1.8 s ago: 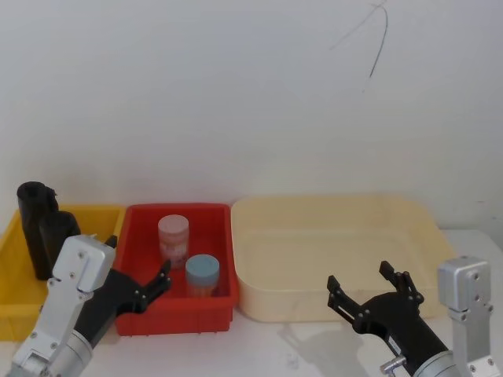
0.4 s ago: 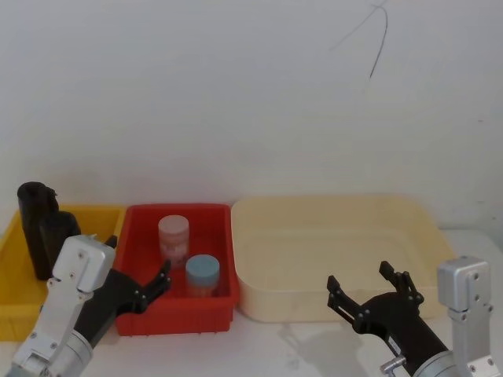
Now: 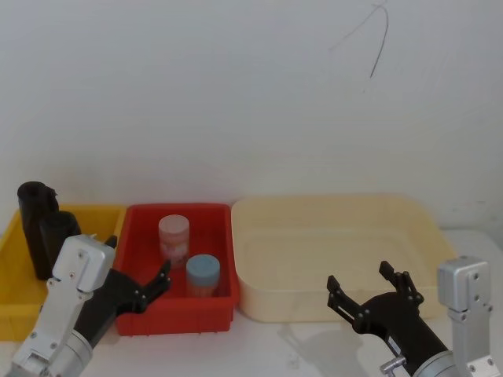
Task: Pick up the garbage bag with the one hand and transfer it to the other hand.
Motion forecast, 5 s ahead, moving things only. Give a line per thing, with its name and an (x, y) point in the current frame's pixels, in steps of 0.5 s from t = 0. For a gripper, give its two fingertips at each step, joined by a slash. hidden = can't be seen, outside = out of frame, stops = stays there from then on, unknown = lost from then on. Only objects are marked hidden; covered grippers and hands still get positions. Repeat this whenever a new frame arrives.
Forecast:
robot's left gripper: (121, 240)/(172, 265) (103, 256)/(154, 280) (64, 266)/(117, 286) (54, 259)/(105, 277) (55, 248)/(105, 267) (48, 240)/(99, 259) (52, 235)/(102, 254) (51, 234)/(101, 254) (45, 229)/(95, 248) (47, 229)/(86, 243) (52, 230)/(79, 240)

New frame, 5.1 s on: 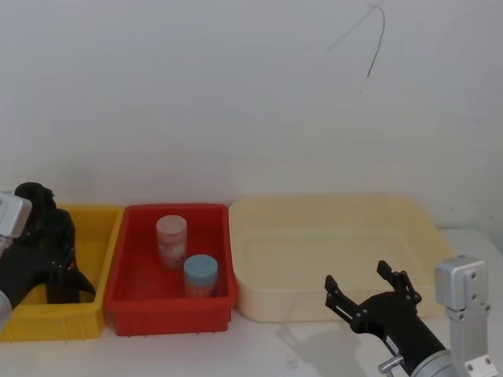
black garbage bag roll: (61, 260) (78, 220) (119, 157) (169, 143) (220, 159) (253, 170) (270, 177) (275, 180) stops
robot's left gripper: (53, 230)/(79, 239) (69, 191)/(91, 200) (110, 119)/(128, 128) (162, 110)/(179, 118) (215, 126)/(230, 134) (250, 136)/(264, 144) (268, 142)/(282, 151) (273, 145)/(287, 153) stops
robot's right gripper: (329, 279)/(379, 264) (328, 278)/(379, 264) (323, 258)/(372, 242) (315, 238)/(363, 218) (294, 243)/(338, 221) (269, 248)/(311, 225) (261, 245)/(303, 224) (269, 236)/(310, 219) (269, 226)/(309, 211) (254, 220)/(294, 203) (244, 217)/(283, 198)

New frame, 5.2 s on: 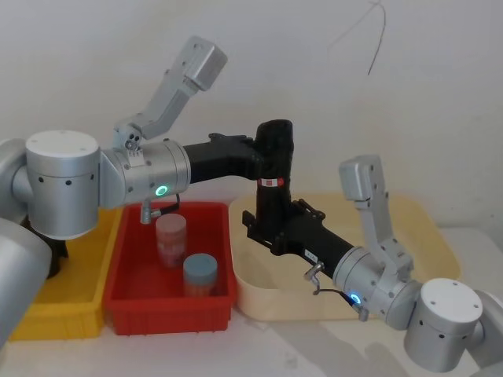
black garbage bag roll: (273, 181) (271, 182) (270, 182) (285, 183) (296, 208) (298, 247) (309, 255) stops
robot's left gripper: (275, 145)/(289, 154) (275, 145)/(289, 154) (271, 142)/(295, 157) (247, 143)/(286, 166) (206, 149)/(246, 169) (176, 149)/(218, 167) (167, 150)/(209, 167) stops
robot's right gripper: (245, 214)/(278, 198) (249, 211)/(271, 200) (249, 211)/(272, 200) (265, 209)/(287, 202) (283, 211)/(305, 205) (293, 219)/(330, 209) (298, 214)/(342, 198) (250, 238)/(294, 212) (189, 275)/(232, 243) (160, 273)/(203, 242) (153, 279)/(194, 248)

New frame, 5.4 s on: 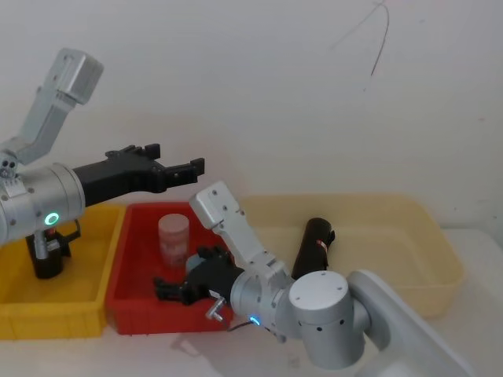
toothpick jar with blue lid: (202, 277) (202, 277) (202, 277) (202, 277) (201, 277) (201, 277) (200, 277) (203, 274) (209, 258) (224, 225) (264, 233)
robot's right gripper: (154, 280)/(194, 251) (156, 269)/(196, 240) (164, 269)/(203, 241) (170, 272)/(208, 243) (172, 279)/(209, 250) (172, 276)/(210, 249) (176, 277)/(214, 251) (187, 269)/(213, 251) (187, 252)/(214, 236) (208, 205)/(237, 194) (273, 182)/(307, 178)

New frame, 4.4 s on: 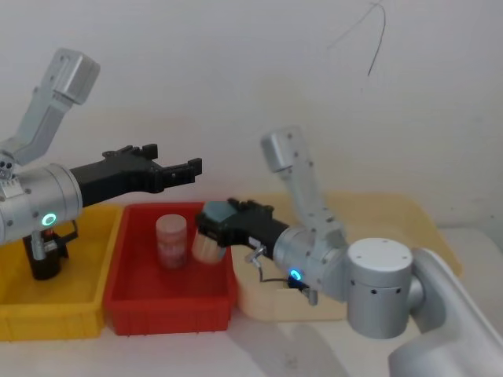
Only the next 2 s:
toothpick jar with blue lid: (214, 232) (259, 219) (279, 275) stops
robot's left gripper: (164, 150)/(206, 167) (164, 150)/(206, 167) (164, 150)/(206, 167) (168, 164)/(208, 183) (170, 177)/(208, 196)
robot's right gripper: (199, 214)/(229, 203) (261, 183)/(291, 179) (306, 183)/(351, 179) (304, 202)/(351, 190) (264, 232)/(312, 209)

